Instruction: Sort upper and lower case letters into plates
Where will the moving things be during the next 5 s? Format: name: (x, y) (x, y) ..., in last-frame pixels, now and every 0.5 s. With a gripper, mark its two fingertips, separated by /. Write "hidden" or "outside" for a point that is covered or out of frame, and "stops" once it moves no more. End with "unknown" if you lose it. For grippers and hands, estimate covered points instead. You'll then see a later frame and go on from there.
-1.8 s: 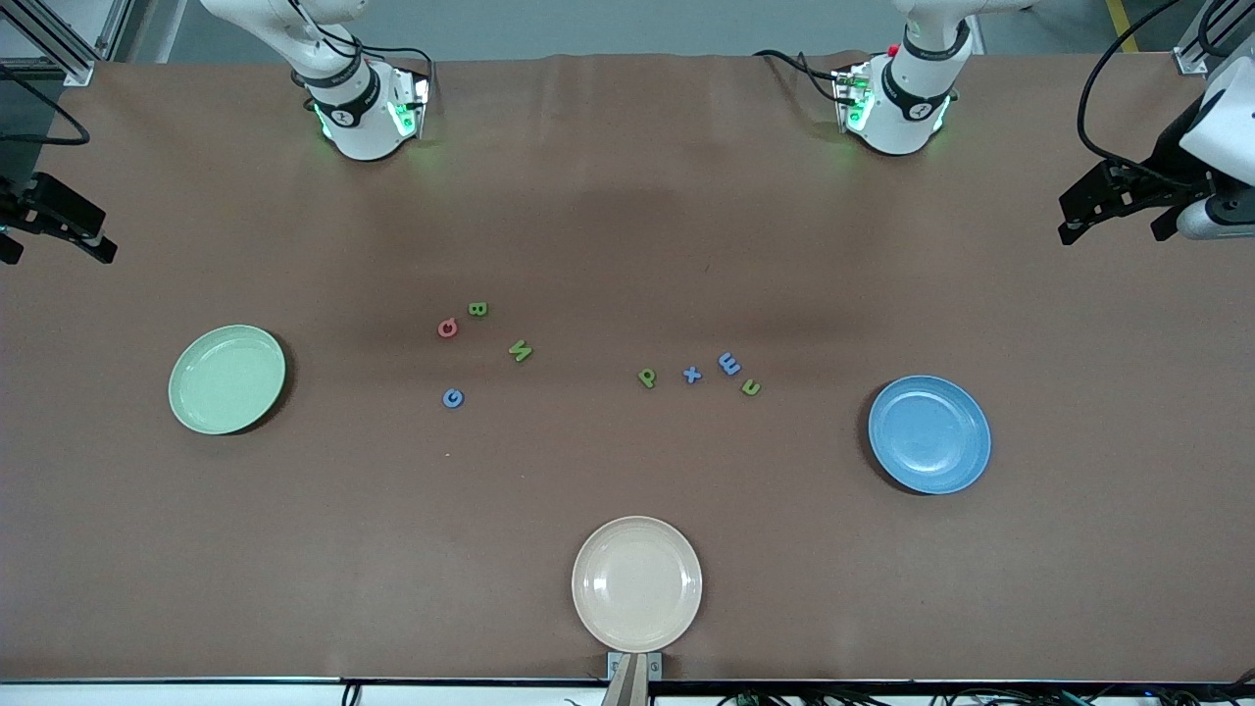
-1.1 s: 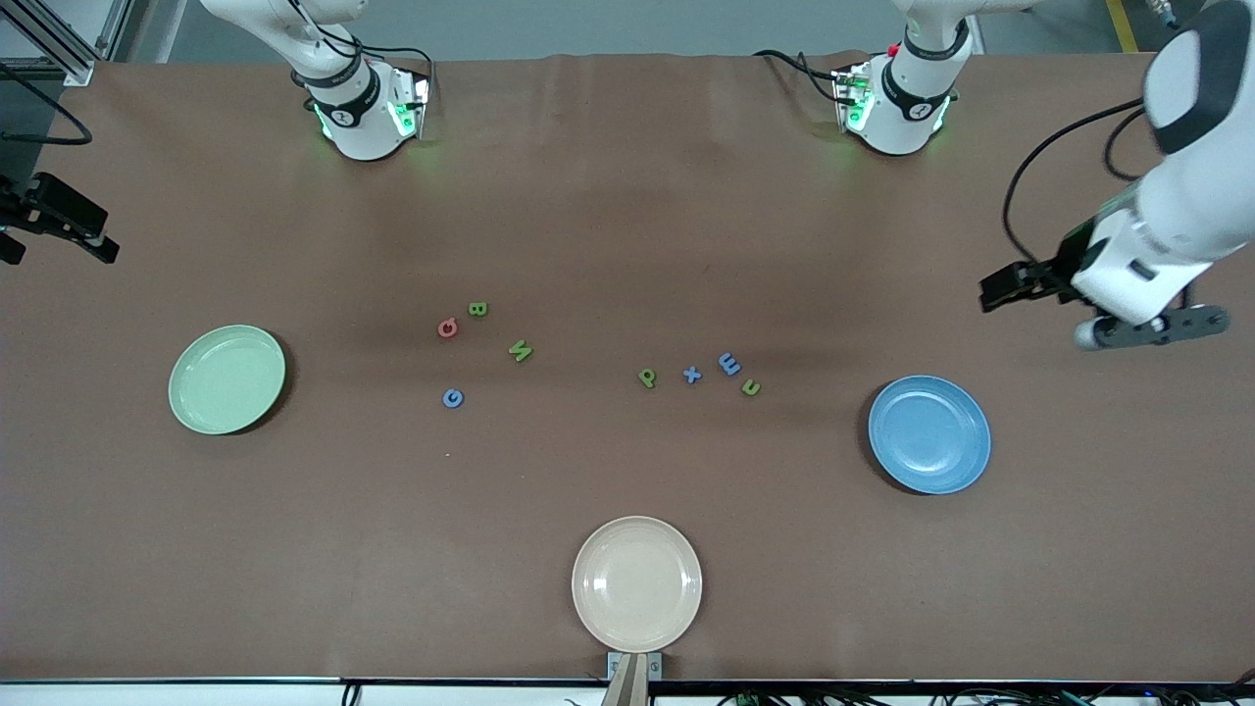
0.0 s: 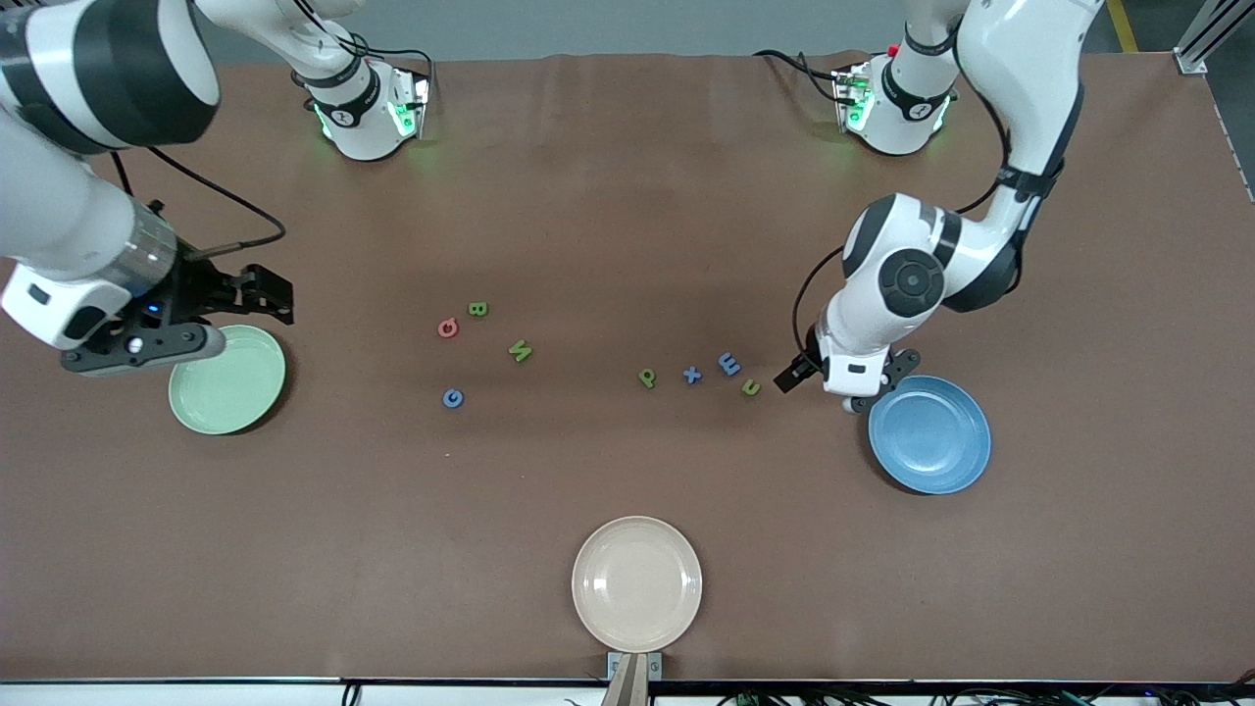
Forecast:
blue letter G: (453, 398) (453, 398) (453, 398) (453, 398) (453, 398) (453, 398) hidden hidden hidden hidden (237, 371)
green letter u: (751, 386) (751, 386) (751, 386) hidden hidden hidden hidden hidden hidden (947, 406) (947, 406)
robot's left gripper: (786, 381)/(825, 348) (750, 394)/(774, 359) (741, 405)/(761, 372) (740, 402)/(757, 375) (743, 402)/(753, 384) (776, 415)/(784, 403) (899, 422)/(910, 409) (941, 416)/(952, 405) (926, 434)/(960, 398) (812, 405)/(846, 365) (731, 394)/(759, 358)
robot's right gripper: (211, 330)/(286, 316) (329, 340)/(397, 332) (391, 367)/(446, 362) (407, 380)/(459, 378) (422, 394)/(470, 396) (433, 396)/(468, 398) (441, 397)/(466, 399) (445, 399)/(464, 400) (359, 388)/(379, 387) (202, 374)/(223, 371) (220, 375)/(238, 371)

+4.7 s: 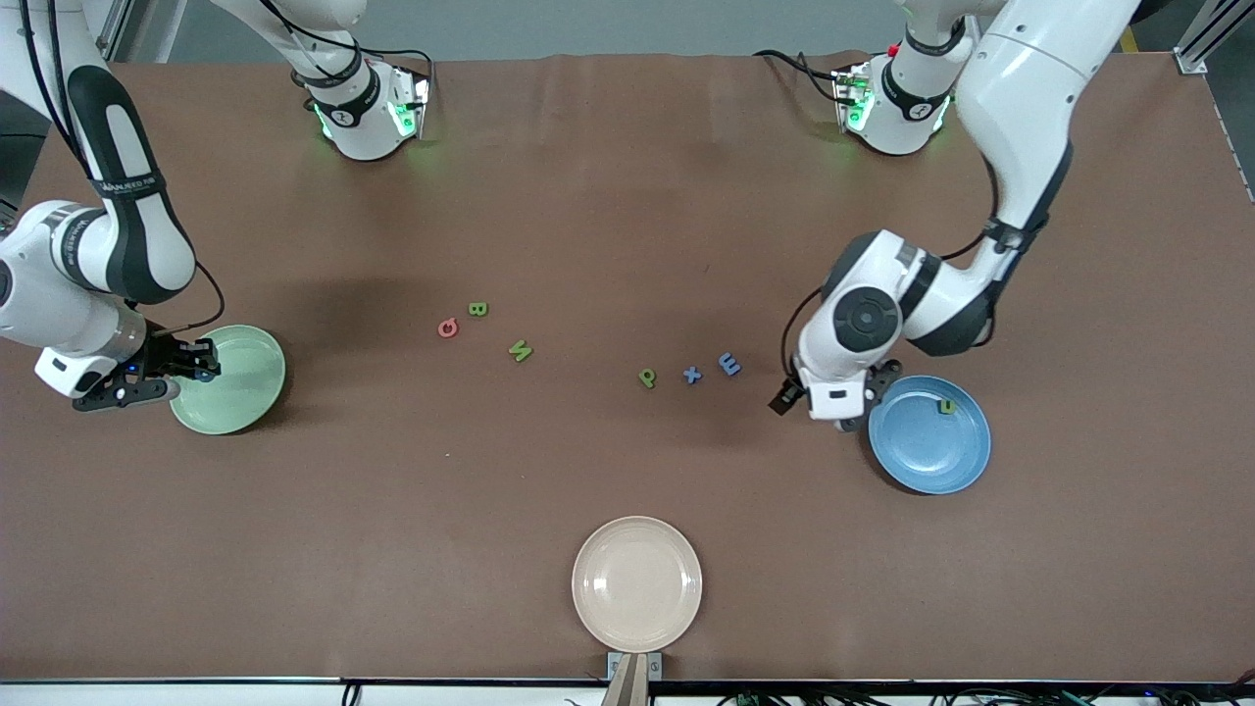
blue letter m: (730, 363) (730, 363) (730, 363) hidden hidden hidden hidden (918, 426) stops
robot's left gripper: (782, 401)/(814, 361) (725, 393)/(751, 360) (723, 388)/(743, 363) (725, 383)/(733, 372) (814, 433)/(823, 422) (915, 444)/(925, 434) (909, 443)/(937, 417) (814, 436)/(848, 397) (711, 403)/(743, 370) (674, 398)/(702, 373) (681, 399)/(706, 376)
robot's right gripper: (196, 374)/(215, 370) (228, 374)/(246, 370) (225, 375)/(253, 369) (217, 362)/(269, 354) (320, 335)/(371, 348) (458, 315)/(499, 342) (499, 323)/(533, 350) (504, 336)/(531, 358) (514, 345)/(528, 357) (512, 341)/(525, 352) (381, 328)/(400, 335)

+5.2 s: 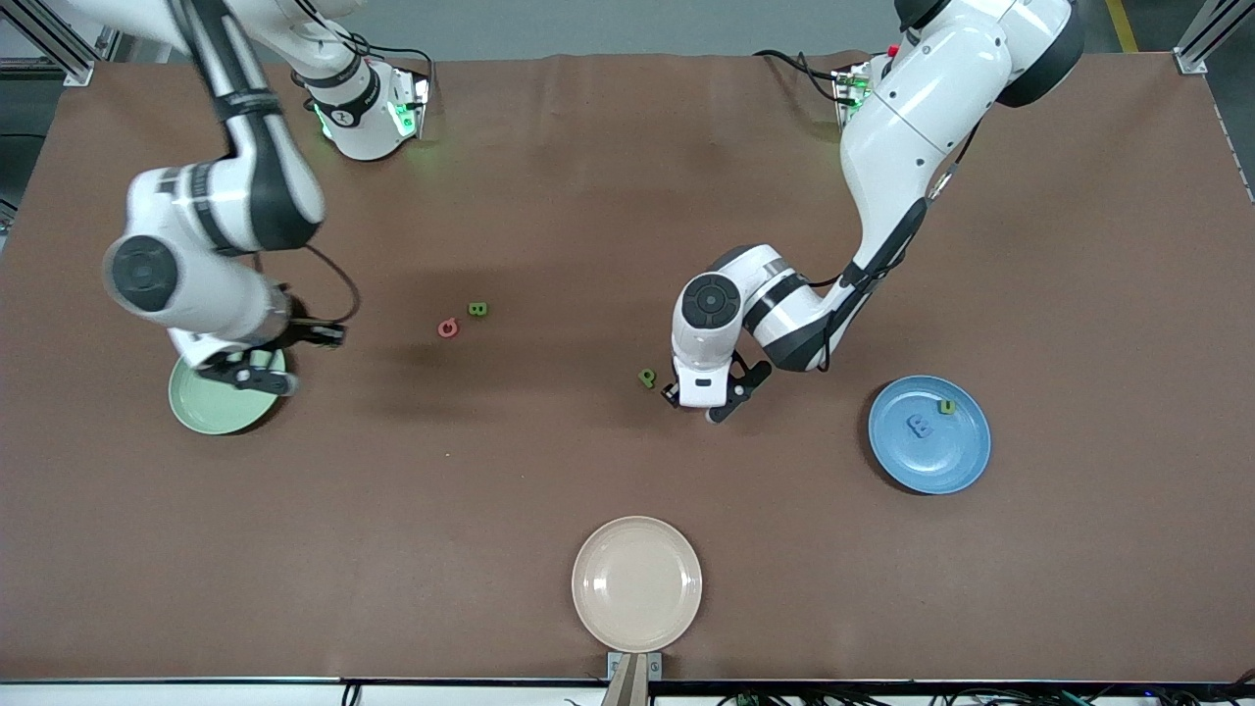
robot's left gripper: (681, 399)/(706, 375) (682, 390)/(704, 368) (690, 386)/(700, 377) (808, 443)/(819, 433) (898, 451)/(909, 442) (923, 454)/(938, 442) (874, 458)/(914, 424) (781, 432)/(817, 394) (738, 421)/(771, 382) (657, 396)/(687, 359) (632, 386)/(657, 359)
robot's right gripper: (320, 335)/(339, 339) (208, 356)/(228, 354) (203, 369)/(221, 366) (207, 372)/(225, 370) (196, 365)/(238, 358) (231, 336)/(285, 334) (353, 325)/(404, 332) (400, 327)/(446, 339) (423, 326)/(464, 337) stops

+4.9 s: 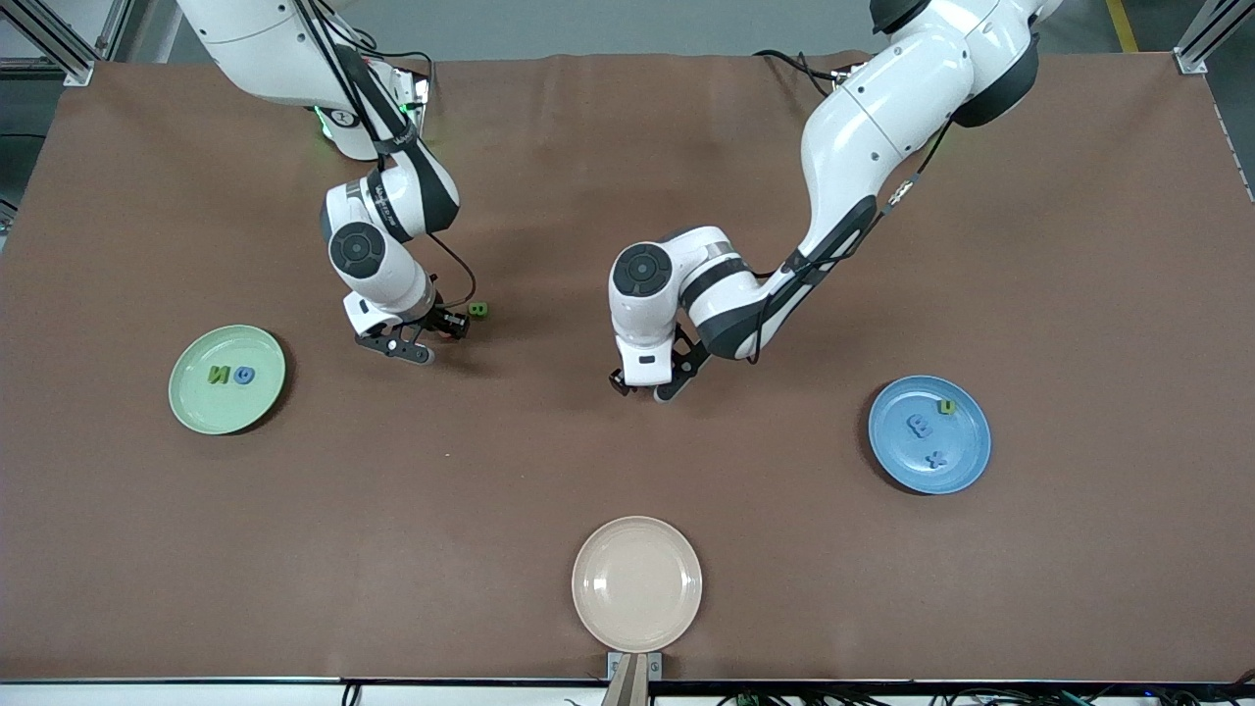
red letter Q: hidden (447, 328) (446, 326) hidden hidden (261, 375) stops
robot's left gripper: (631, 388)/(658, 359) (635, 386)/(657, 363) (637, 385)/(658, 363) (643, 383)/(653, 373) (675, 424)/(685, 412) (750, 437)/(760, 425) (863, 433)/(874, 422) (901, 421)/(912, 411) (898, 435)/(927, 407) (929, 477)/(974, 441) (1034, 478)/(1095, 457)
robot's right gripper: (430, 326)/(457, 333) (437, 327)/(457, 332) (441, 326)/(458, 331) (395, 326)/(414, 328) (251, 355)/(272, 353) (249, 376)/(268, 373) (245, 383)/(275, 378) (231, 351)/(284, 342) (356, 314)/(409, 307) (440, 299)/(490, 296) (447, 311)/(494, 309)

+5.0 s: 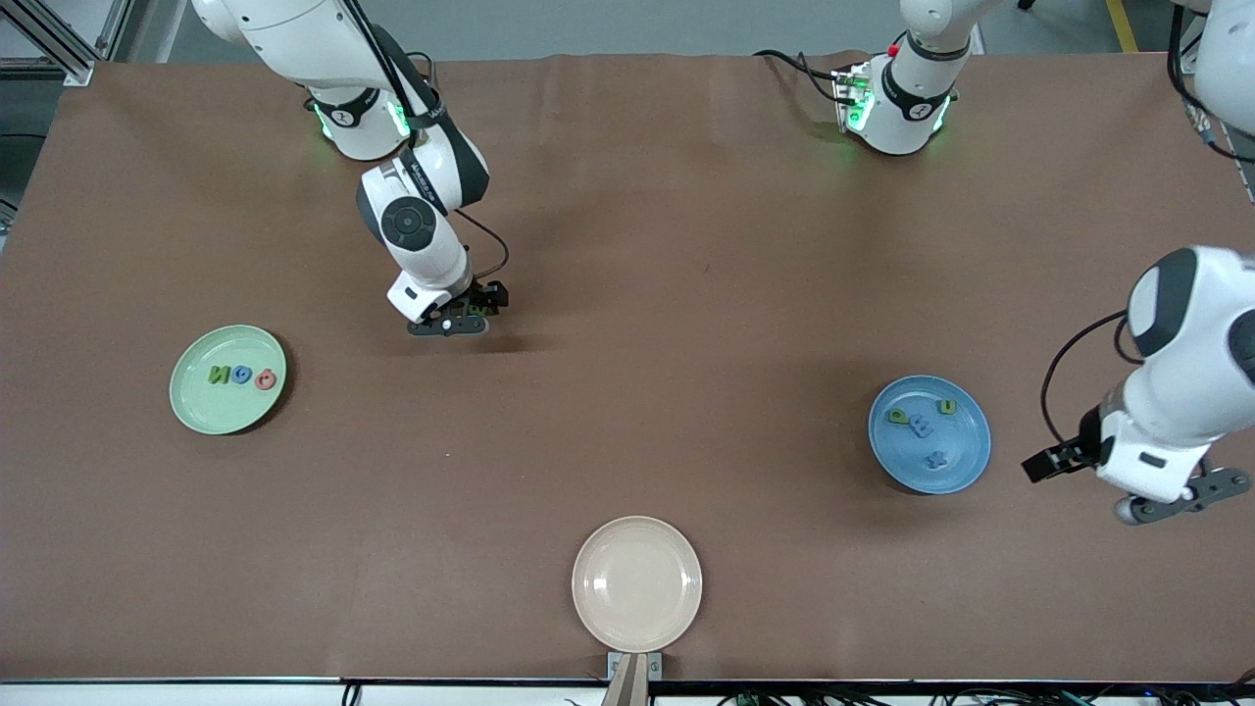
green letter B: (477, 308) hidden hidden hidden hidden hidden (241, 406) stops
robot's left gripper: (1038, 476)/(1100, 455) (1126, 408)/(1208, 392) (1124, 312)/(1207, 304) (1130, 291)/(1208, 282) (1124, 249)/(1202, 242) (1101, 242)/(1179, 237) (1091, 241)/(1169, 237) (1078, 233)/(1158, 230) (1111, 233)/(1189, 227) stops
robot's right gripper: (447, 311)/(494, 309) (463, 311)/(491, 309) (468, 311)/(486, 309) (403, 301)/(423, 299) (243, 347)/(263, 341) (227, 391)/(246, 383) (223, 410)/(247, 400) (193, 378)/(245, 366) (165, 306)/(229, 303) (89, 269)/(166, 270) (18, 277)/(105, 278)

